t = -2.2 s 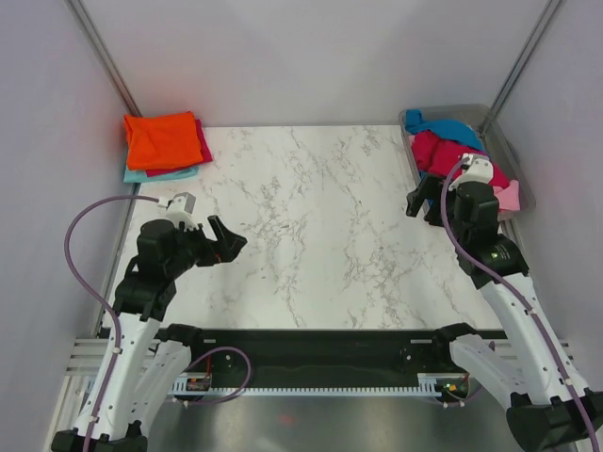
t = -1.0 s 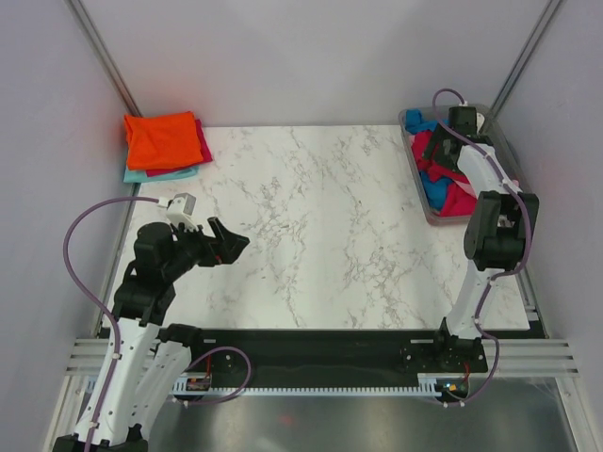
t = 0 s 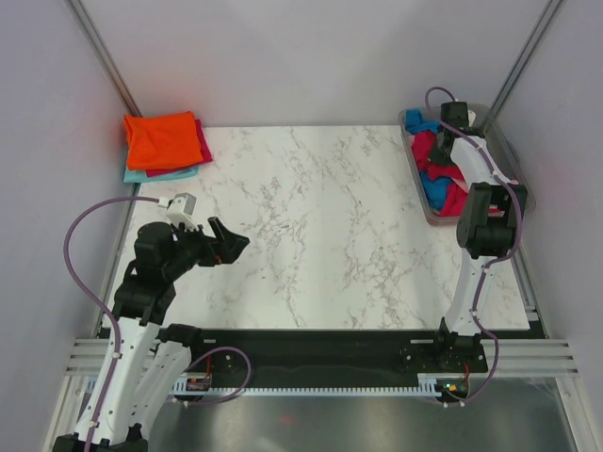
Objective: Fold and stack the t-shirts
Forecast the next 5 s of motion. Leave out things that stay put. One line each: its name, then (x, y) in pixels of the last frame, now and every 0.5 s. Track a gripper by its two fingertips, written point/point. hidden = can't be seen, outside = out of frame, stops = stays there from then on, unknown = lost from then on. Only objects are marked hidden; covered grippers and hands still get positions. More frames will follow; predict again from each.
crimson t-shirt: (452, 173) (388, 147) (362, 234) (361, 239) (341, 217) (288, 181) (242, 250) stops
pink t-shirt: (475, 183) (421, 176) (392, 193) (390, 200) (391, 199) (389, 199) (384, 205) (384, 205) (380, 204) (403, 164) (439, 142)
robot's right gripper: (437, 163)/(437, 163) (424, 53)/(424, 53) (380, 236)/(410, 239) (376, 249)/(406, 251) (347, 212)/(347, 212) (200, 146)/(200, 146) (316, 204)/(349, 196) (373, 251)/(404, 250) (378, 252)/(378, 252) (426, 77)/(426, 77) (444, 120)/(458, 126)

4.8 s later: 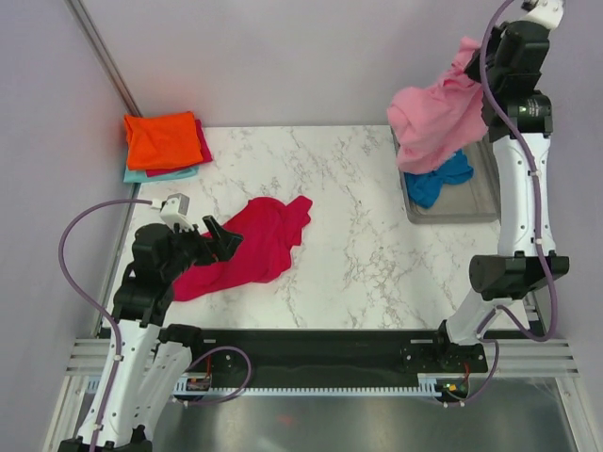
crimson t-shirt: (242, 250) (242, 250) (242, 250) (242, 250) (242, 250) (242, 250) (242, 250) (247, 246) (276, 221) (315, 242) (325, 249)
pink t-shirt: (438, 115) (442, 176) stops
robot's left gripper: (214, 239)/(241, 235) (215, 240)/(241, 235) (198, 230)/(224, 220) (180, 245)/(207, 234) (180, 247)/(208, 236) (178, 247)/(205, 235) (178, 247)/(206, 235) (179, 247)/(207, 236) (179, 247)/(207, 235) (195, 245)/(221, 236) (196, 243)/(222, 234)
robot's right gripper: (479, 53)/(479, 53) (426, 147)/(454, 158) (294, 222)/(321, 216) (197, 235)/(219, 227) (223, 235)/(239, 231) (225, 243)/(236, 240) (233, 242)/(236, 241) (238, 231)/(238, 231) (321, 176)/(321, 176) (365, 253)/(398, 257) (296, 251)/(325, 248)

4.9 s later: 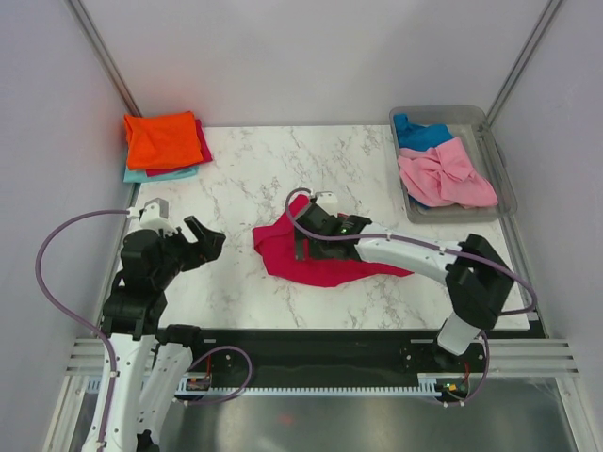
crimson t-shirt: (325, 249) (325, 249) (325, 249) (329, 249) (329, 249) (329, 249) (330, 248) (351, 246) (351, 249) (349, 243) (337, 238)
robot's left gripper: (196, 243)/(222, 234) (196, 243)/(223, 235) (196, 243)/(222, 235) (196, 243)/(222, 235) (195, 243)/(221, 236) (195, 243)/(222, 236) (200, 242)/(226, 234) (247, 255)/(272, 250) (285, 256)/(299, 253) (309, 233)/(309, 233) (255, 210)/(281, 211)
robot's right gripper: (301, 253)/(331, 250) (284, 248)/(308, 245) (305, 258)/(305, 258) (291, 253)/(306, 250) (293, 267)/(311, 262) (306, 259)/(306, 259) (335, 216)/(335, 216) (417, 228)/(417, 228) (419, 239)/(419, 239) (417, 238)/(417, 238) (418, 228)/(418, 228)

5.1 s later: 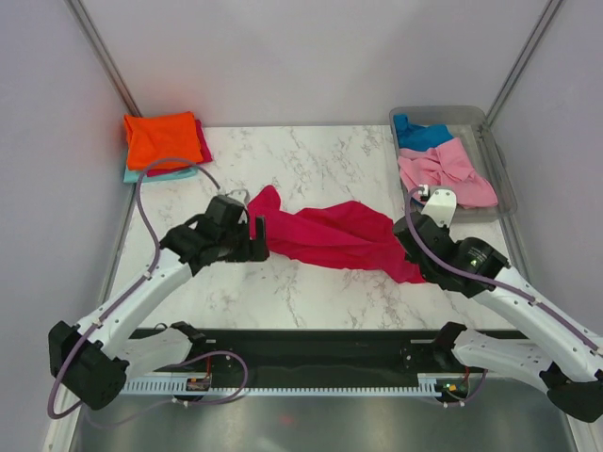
crimson t-shirt: (333, 236) (326, 236) (326, 236) (326, 236) (326, 236) (326, 236) (315, 230) (293, 241) (284, 248) (287, 246) (289, 250)
robot's left gripper: (240, 252)/(268, 252) (223, 265)/(241, 252) (243, 241)/(251, 232) (244, 235)/(250, 227) (241, 229)/(247, 222) (244, 224)/(244, 224) (202, 178)/(202, 178) (126, 201)/(126, 201) (97, 147)/(97, 147) (173, 193)/(194, 185) (192, 213)/(213, 206)
robot's right gripper: (417, 241)/(417, 241) (408, 250)/(408, 250) (402, 251)/(402, 251) (400, 250)/(400, 250) (399, 251)/(399, 251) (399, 252)/(399, 252) (417, 221)/(417, 221) (478, 200)/(478, 200) (449, 102)/(449, 102) (334, 127)/(361, 124) (332, 141)/(357, 138)

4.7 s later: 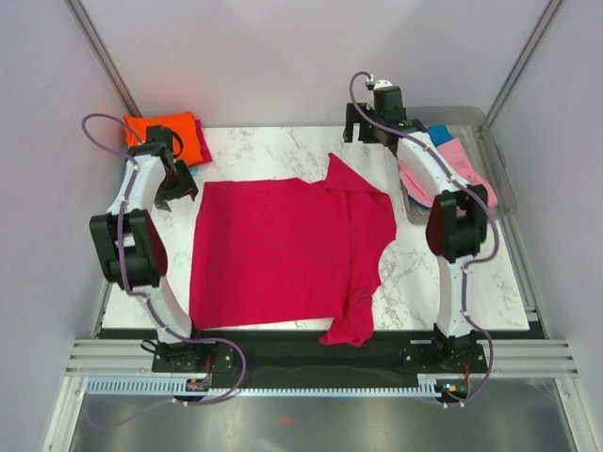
robot's left gripper: (172, 208)/(193, 199) (209, 243)/(229, 238) (212, 246)/(232, 242) (213, 246)/(232, 242) stops
robot's right gripper: (345, 134)/(373, 134) (319, 176)/(330, 172) (327, 180)/(335, 177) (326, 184)/(339, 178) (324, 191)/(339, 183) (328, 189)/(333, 186) (334, 187)/(334, 187) (333, 179)/(340, 177) (337, 179)/(337, 179) (361, 126)/(362, 126) (354, 142)/(383, 136)

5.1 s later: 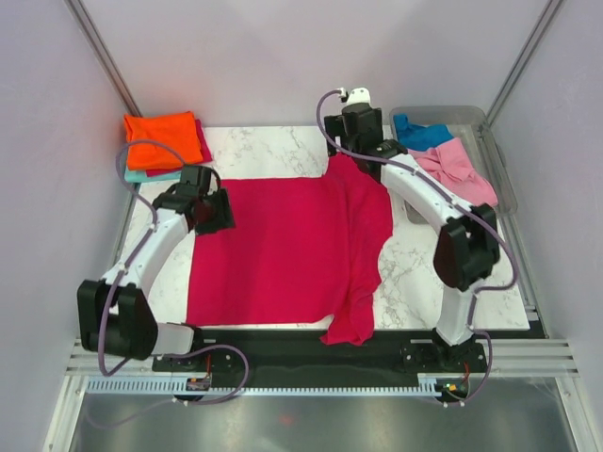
crimson t-shirt: (289, 247) (289, 247) (285, 241) (278, 230) (274, 224) (274, 224) (275, 224) (280, 227) stops
robot's left gripper: (215, 230)/(234, 225) (216, 207)/(232, 201) (197, 195)/(209, 191) (179, 190)/(191, 183) (173, 201)/(196, 188) (212, 258)/(236, 250) (217, 255)/(240, 248) stops
robot's right gripper: (337, 142)/(368, 137) (334, 197)/(361, 195) (335, 180)/(362, 182) (325, 167)/(350, 169) (327, 192)/(356, 190) (343, 290)/(367, 286) (355, 295)/(365, 294) (388, 280)/(391, 280) (381, 287)/(414, 295) (354, 301)/(373, 301) (350, 310)/(367, 309)

